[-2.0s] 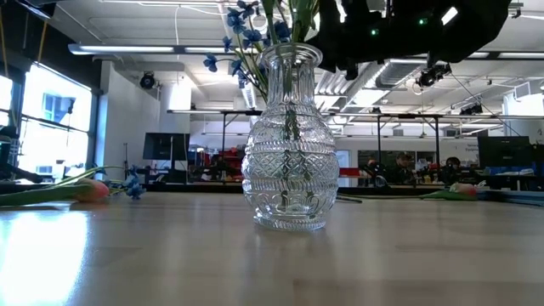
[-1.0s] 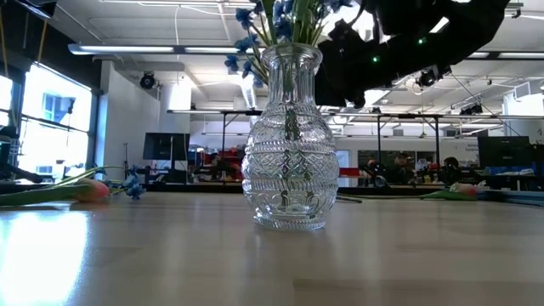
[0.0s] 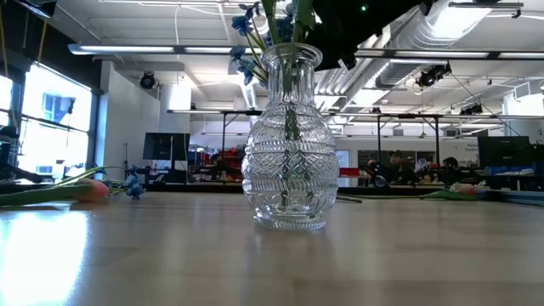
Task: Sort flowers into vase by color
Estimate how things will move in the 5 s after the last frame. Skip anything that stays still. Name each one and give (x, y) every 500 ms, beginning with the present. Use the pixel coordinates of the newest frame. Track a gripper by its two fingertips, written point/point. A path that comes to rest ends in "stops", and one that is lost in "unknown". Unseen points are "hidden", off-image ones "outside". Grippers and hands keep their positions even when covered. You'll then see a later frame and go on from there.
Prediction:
blue flower bunch: (277, 53) (282, 58) (290, 60) (297, 61) (304, 64) (308, 66) stops
pink tulip: (54, 194) (54, 194) (54, 194) (54, 194) (54, 194) (54, 194) (54, 194) (54, 194) (64, 178) (100, 109) hidden
robot's left gripper: outside outside outside outside outside (52, 123)/(51, 121) outside outside outside (67, 73)/(67, 72) outside
robot's right gripper: (289, 69)/(295, 74) (300, 94)/(301, 94) (295, 81)/(303, 86) (301, 8)/(311, 20) outside outside/(404, 6) (393, 57)/(401, 76) (403, 63)/(409, 83) (461, 22)/(450, 66) outside/(424, 42) outside

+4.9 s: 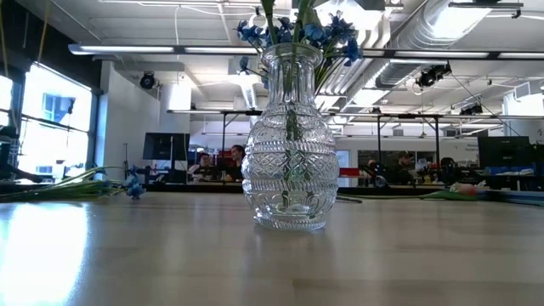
pink tulip: hidden hidden hidden (284, 38) (284, 55) (285, 65) (283, 66) stops
robot's left gripper: outside outside outside outside outside outside outside outside (58, 78)/(59, 66) (70, 89)/(70, 77) (75, 82)/(71, 71)
robot's right gripper: outside outside outside outside outside outside outside outside (468, 148)/(481, 135) (430, 175)/(459, 178) (419, 189)/(445, 193)

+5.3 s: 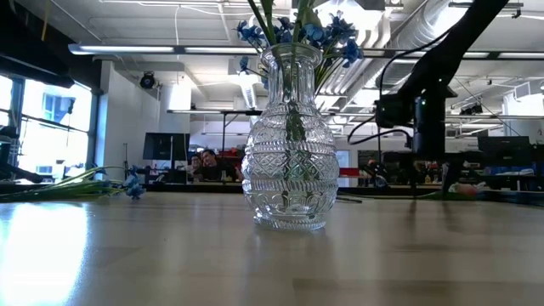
pink tulip: (427, 193) (421, 193) (419, 193) (430, 193) (441, 194) (445, 194) (441, 194) (410, 159) (351, 76) (298, 14) (290, 39)
robot's left gripper: (75, 82)/(70, 71) (74, 81)/(70, 69) (73, 79)/(64, 65) (74, 75)/(64, 61) (75, 73)/(64, 57) (75, 72)/(64, 57) (75, 71)/(64, 55) (76, 66)/(64, 48) (83, 57)/(72, 38) (91, 46)/(83, 25) (90, 46)/(82, 25)
robot's right gripper: (418, 198)/(444, 199) (406, 179)/(420, 180) (410, 183)/(435, 182) (413, 199)/(435, 200) (425, 190)/(440, 190) (434, 190)/(457, 188) (445, 206)/(458, 205) (415, 178)/(415, 177) (374, 25)/(374, 25) outside outside

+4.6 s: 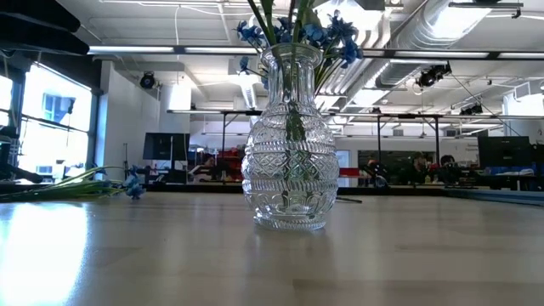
pink tulip: (292, 17) (290, 44) (288, 56) (287, 65) stops
blue flower bunch: (85, 186) (85, 186) (85, 186) (85, 186) (85, 186) (85, 186) (86, 186) (96, 186) (143, 173) (162, 30) hidden
robot's left gripper: (90, 46)/(82, 26) (90, 46)/(82, 26) (87, 50)/(78, 30) (59, 82)/(51, 67) (60, 128)/(68, 134) (37, 152)/(50, 162) (41, 184)/(54, 193) (47, 198)/(51, 202) (106, 185)/(106, 185) (163, 46)/(163, 45) outside

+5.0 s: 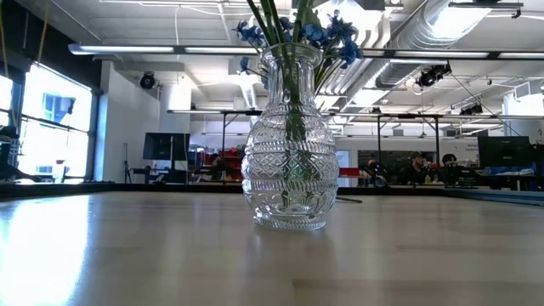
blue flower bunch: hidden hidden hidden hidden hidden hidden (377, 31) (354, 38) (325, 37) (316, 44) (312, 50)
robot's left gripper: outside outside outside outside outside outside (161, 68)/(158, 66) (188, 95)/(188, 94) (207, 85)/(209, 85) (219, 121)/(220, 120) (230, 116)/(231, 114)
robot's right gripper: outside outside outside outside outside outside (379, 21)/(379, 21) (358, 20)/(358, 20) (313, 23)/(313, 23) (305, 55)/(305, 56) (305, 85)/(305, 88)

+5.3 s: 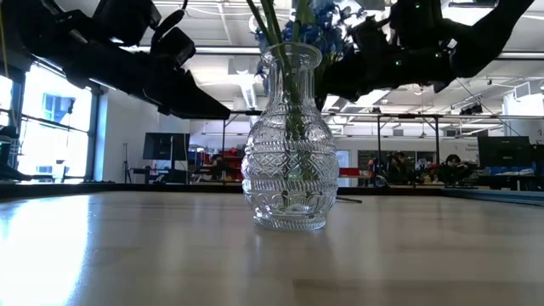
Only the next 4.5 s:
green-stemmed flower with broad leaf: (298, 196) (298, 196) (298, 196) (298, 196) (298, 196) (298, 196) (309, 195) (346, 195) (364, 196) (366, 196)
robot's left gripper: (230, 116)/(230, 114) (230, 116)/(230, 114) (230, 116)/(231, 114) (228, 119)/(230, 116) (225, 125)/(228, 123) stops
robot's right gripper: (309, 79)/(309, 86) (317, 71)/(316, 74) (312, 75)/(312, 78) (341, 42)/(338, 57) (378, 122)/(384, 129) (323, 173)/(332, 175) (320, 198)/(325, 197) (384, 202)/(385, 202) (382, 174)/(390, 176) (357, 199)/(363, 197)

